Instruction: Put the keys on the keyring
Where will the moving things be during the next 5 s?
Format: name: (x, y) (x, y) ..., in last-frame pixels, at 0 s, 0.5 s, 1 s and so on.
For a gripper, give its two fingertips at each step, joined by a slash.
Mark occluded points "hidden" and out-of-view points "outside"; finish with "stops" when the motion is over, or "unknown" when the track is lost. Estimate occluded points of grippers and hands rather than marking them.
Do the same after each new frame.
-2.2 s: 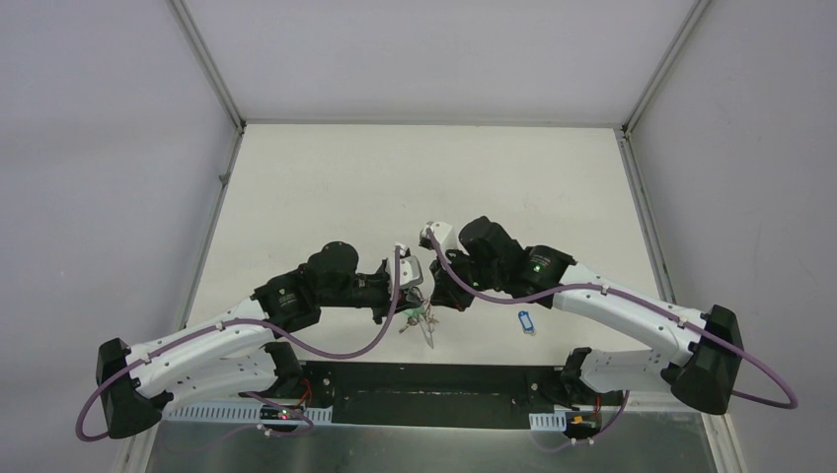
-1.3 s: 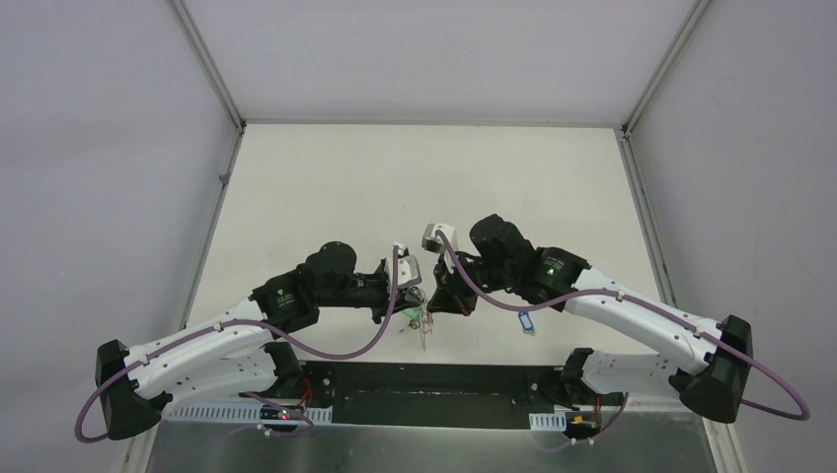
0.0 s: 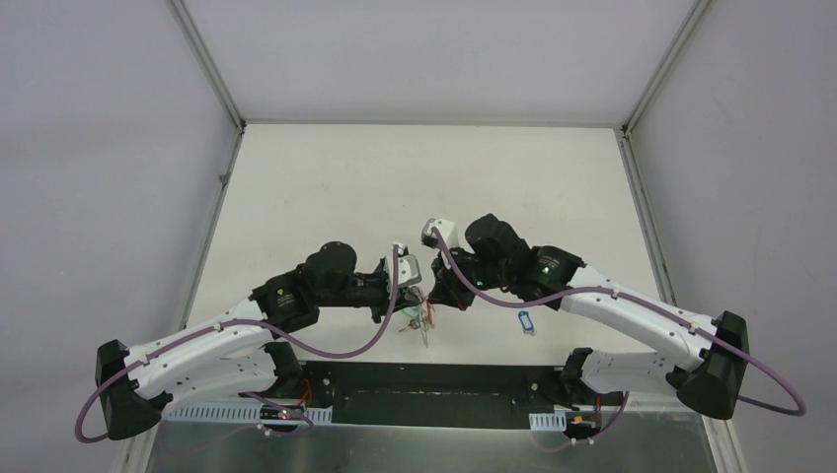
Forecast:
metal keyring holder with tagged keys: (421, 319) (422, 319) (421, 319) (424, 322) (424, 323) (423, 323) (425, 325) (440, 330) stops
key with red tag: (430, 314) (429, 311) (428, 310) (430, 315) (430, 316) (429, 317) (432, 320) (448, 328) (454, 333) stops
robot's left gripper: (420, 302)/(420, 302) (420, 300)/(420, 300) (420, 300)/(420, 300) (424, 303)/(424, 303) (425, 304)/(425, 304) (425, 304)/(425, 304) (422, 300)/(423, 308) (423, 302)/(424, 315) (443, 308)/(443, 323) (448, 319)/(448, 325) (448, 323)/(448, 323)
robot's right gripper: (429, 298)/(429, 298) (429, 299)/(431, 295) (439, 303)/(451, 275) (433, 319)/(433, 298) (426, 306)/(426, 304) (426, 307)/(426, 301) (429, 308)/(429, 308) (447, 316)/(447, 316) (451, 324)/(451, 324) stops

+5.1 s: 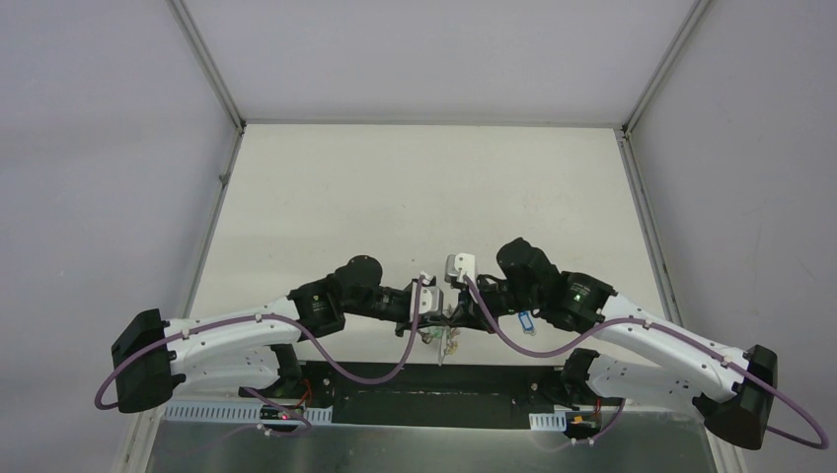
metal keyring holder with tagged keys: (443, 335) (436, 329) (437, 327) (437, 326) (437, 329) (441, 332) (444, 332) (446, 332) (445, 329) (445, 325) (449, 318)
key with red tag: (452, 335) (443, 327) (444, 324) (444, 323) (445, 326) (447, 329) (451, 328) (452, 328) (452, 322) (451, 315) (454, 310)
robot's left gripper: (448, 323)/(448, 323) (438, 315)/(438, 315) (437, 307)/(437, 307) (437, 307)/(437, 307) (436, 308)/(436, 308) (428, 288)/(431, 309) (440, 303)/(441, 319) (448, 308)/(449, 316) (449, 317)/(449, 317) (447, 308)/(447, 308) (448, 300)/(448, 300)
robot's right gripper: (448, 323)/(448, 323) (447, 318)/(452, 292) (441, 312)/(442, 296) (440, 310)/(440, 301) (437, 308)/(437, 308) (444, 315)/(444, 315) (449, 313)/(449, 313) (450, 315)/(450, 315) (450, 315)/(450, 315) (455, 309)/(460, 289) (454, 307)/(454, 294)

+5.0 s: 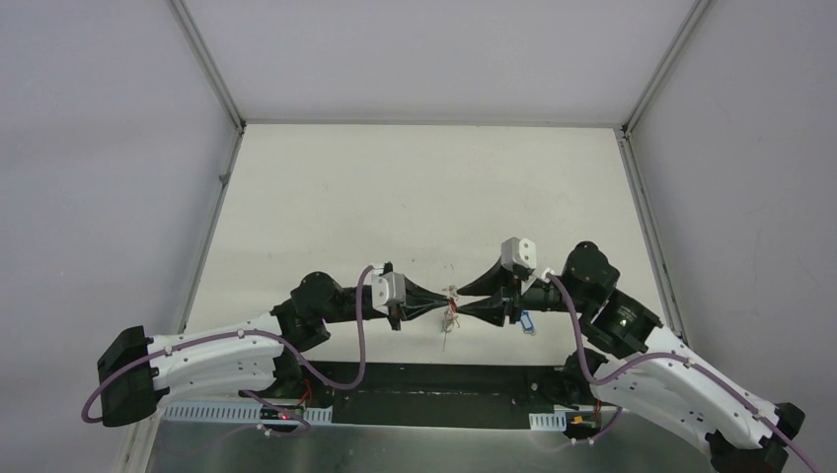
metal keyring holder with tagged keys: (449, 318) (452, 328) (454, 330) (456, 331) (453, 333) (453, 334) (454, 335) (452, 333) (450, 329) stops
key with red tag: (454, 310) (453, 315) (456, 317) (462, 320) (459, 324) (460, 325) (461, 325) (459, 323) (456, 319) stops
robot's left gripper: (448, 300)/(448, 300) (449, 302)/(449, 302) (439, 289)/(441, 302) (444, 300)/(446, 313) (454, 308)/(454, 313) (458, 313)/(458, 313) (459, 313)/(459, 317) (458, 312)/(458, 312) (444, 308)/(444, 308) stops
robot's right gripper: (454, 308)/(455, 294) (448, 301)/(448, 301) (452, 306)/(452, 306) (454, 307)/(454, 307) (456, 310)/(456, 310) (458, 312)/(458, 312) (458, 311)/(458, 311) (458, 308)/(459, 305) (459, 307)/(463, 288) (456, 314)/(456, 305) (453, 310)/(453, 310)

